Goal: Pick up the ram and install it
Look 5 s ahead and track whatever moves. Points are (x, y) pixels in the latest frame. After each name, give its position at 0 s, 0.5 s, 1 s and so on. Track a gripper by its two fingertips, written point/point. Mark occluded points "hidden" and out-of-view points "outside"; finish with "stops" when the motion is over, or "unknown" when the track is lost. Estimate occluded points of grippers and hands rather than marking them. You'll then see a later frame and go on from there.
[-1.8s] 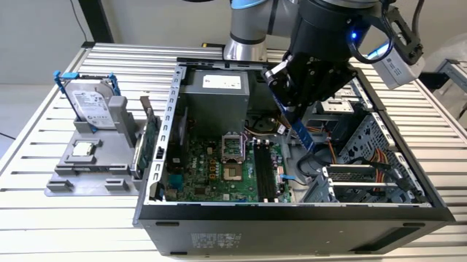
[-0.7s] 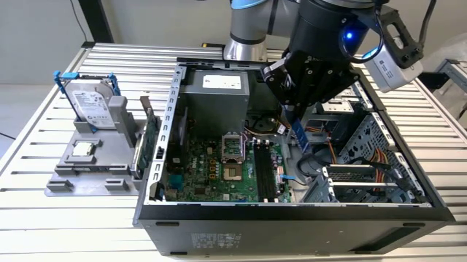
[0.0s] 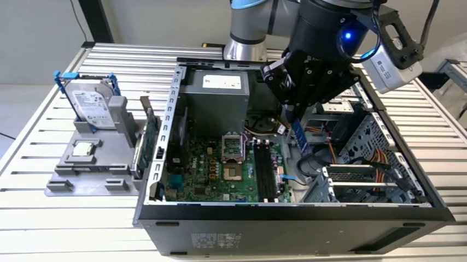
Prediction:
RAM stick: (293, 119) (293, 119) (292, 120) (291, 123) (290, 125) (288, 127) (287, 129) stops
gripper: (292, 119)/(292, 119) (293, 119)/(293, 119) (292, 119)/(292, 119) (292, 121)/(292, 121) (291, 124)/(291, 124) (290, 126)/(290, 126) stops

